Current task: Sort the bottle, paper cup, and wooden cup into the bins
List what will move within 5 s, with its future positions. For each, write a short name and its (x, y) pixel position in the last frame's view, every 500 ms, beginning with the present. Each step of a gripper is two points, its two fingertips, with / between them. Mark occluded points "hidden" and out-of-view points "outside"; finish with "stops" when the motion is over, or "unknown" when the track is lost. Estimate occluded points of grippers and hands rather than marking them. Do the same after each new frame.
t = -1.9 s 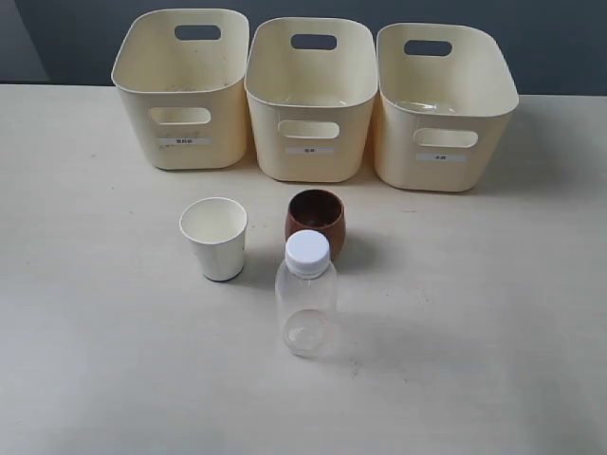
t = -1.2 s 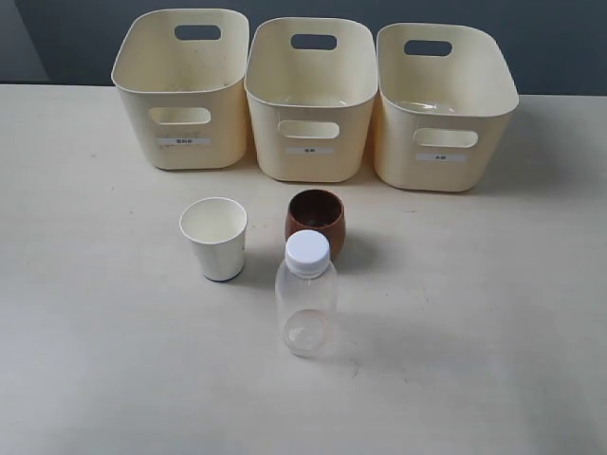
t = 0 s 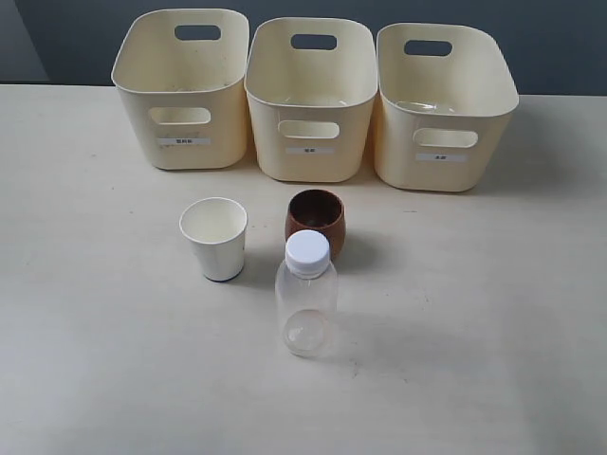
robot's right gripper: outside outside outside outside outside (307, 41)/(307, 41) (333, 160)/(333, 160) (320, 216)/(320, 216) (300, 258)/(322, 216) (295, 279)/(332, 225) (283, 259)/(320, 207)

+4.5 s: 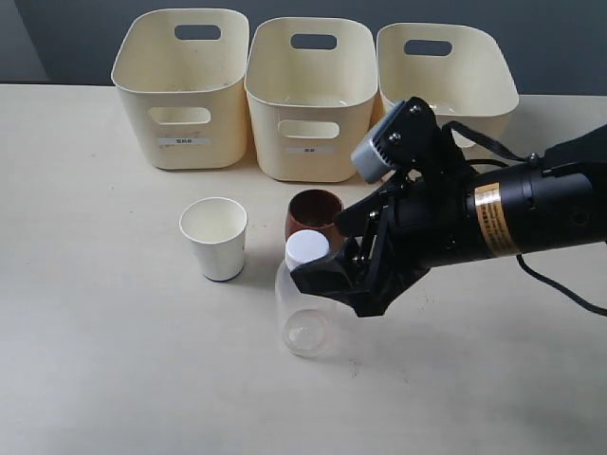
clear plastic bottle with white cap: (306, 294) (306, 294) (306, 294) (306, 294) (306, 294) (307, 293) (307, 292) (303, 293) (296, 297) (296, 296) (296, 284)
robot's right gripper: (295, 279)/(332, 225) (283, 259)/(320, 207) (282, 263)/(319, 214) (281, 262)/(317, 213) (281, 262)/(317, 213) (282, 263)/(319, 214) (286, 263)/(322, 213) (288, 279)/(310, 238) (279, 277)/(294, 240) (279, 277)/(294, 240) (280, 267)/(295, 227)

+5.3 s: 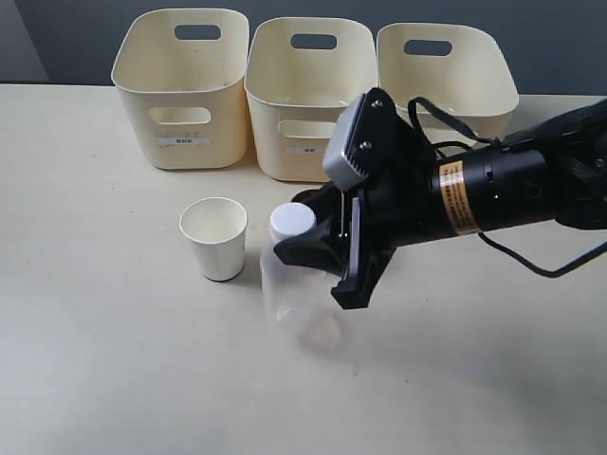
clear plastic bottle with white cap: (293, 270) (243, 153) (192, 37) (192, 33) (200, 52) (205, 64) (201, 77) (194, 90) (188, 102) stops
robot's right gripper: (277, 251)/(292, 211) (221, 5)/outside outside (175, 17)/outside (180, 31)/(207, 5) (183, 29)/(213, 5) (177, 31)/outside (160, 45)/(197, 8) (80, 52)/(115, 10) (188, 189)/(211, 138) (193, 256)/(211, 204)

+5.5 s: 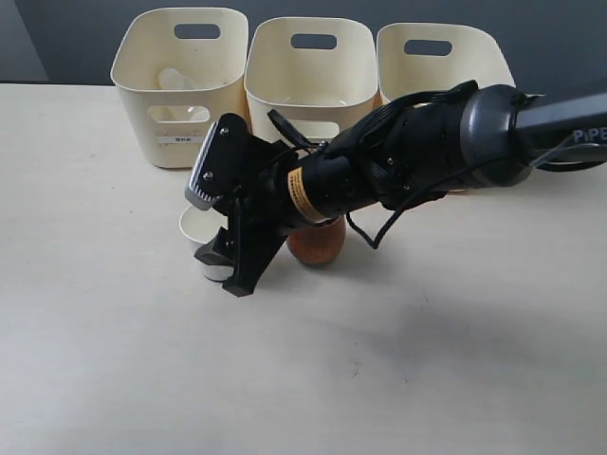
white paper cup: (214, 239) (215, 239) (216, 239) (218, 238) (225, 237) (230, 234) (230, 234) (230, 234) (230, 234) (228, 227) (233, 150)
robot's right gripper: (200, 258)/(217, 210) (205, 264)/(221, 217) (208, 264)/(222, 221) (208, 263)/(222, 221) (214, 273)/(227, 231) (223, 257)/(224, 254) (223, 256)/(224, 254) (223, 256)/(224, 254) (223, 256)/(224, 254) (223, 256)/(224, 254) (208, 202)/(209, 199)

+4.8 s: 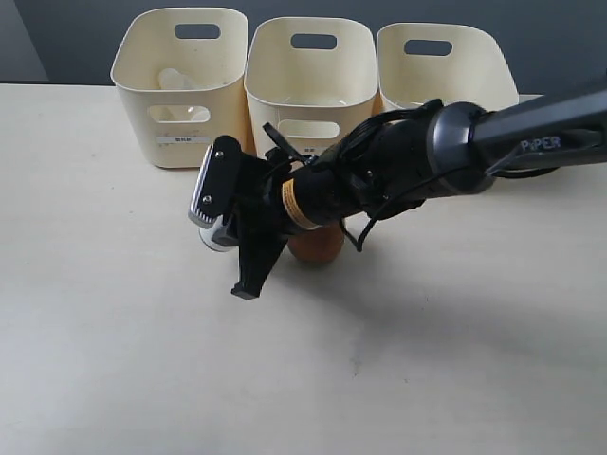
white paper cup: (225, 216) (245, 51) hidden (335, 27) (326, 42) (319, 65) (319, 117) (319, 134) stops
robot's right gripper: (217, 238)/(218, 236) (235, 72)/(236, 69) outside (319, 40)/(320, 39) (300, 56)/(301, 55) (306, 69)/(307, 68) (298, 87)/(326, 74) (299, 87)/(328, 73) (257, 53)/(286, 39) (267, 116)/(290, 86) (291, 210)/(305, 174)

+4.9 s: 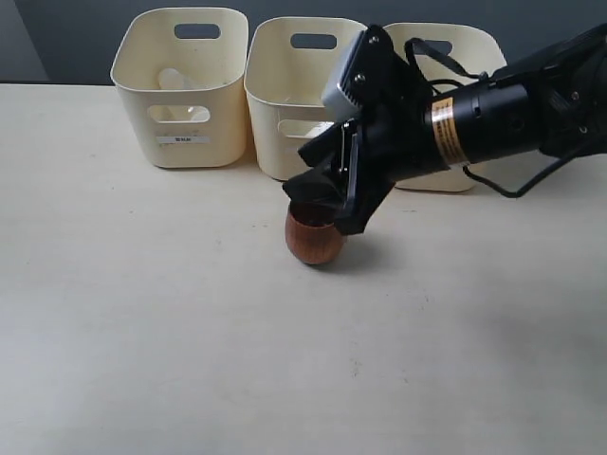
robot's right gripper: (287, 197)/(302, 161) (302, 229)/(318, 185) (309, 244)/(324, 203) (308, 245)/(324, 205) (307, 244)/(323, 204) (307, 245)/(322, 204) (305, 243)/(321, 204) (302, 243)/(317, 203) (301, 243)/(316, 203) (300, 243)/(316, 203) (300, 250)/(316, 212)

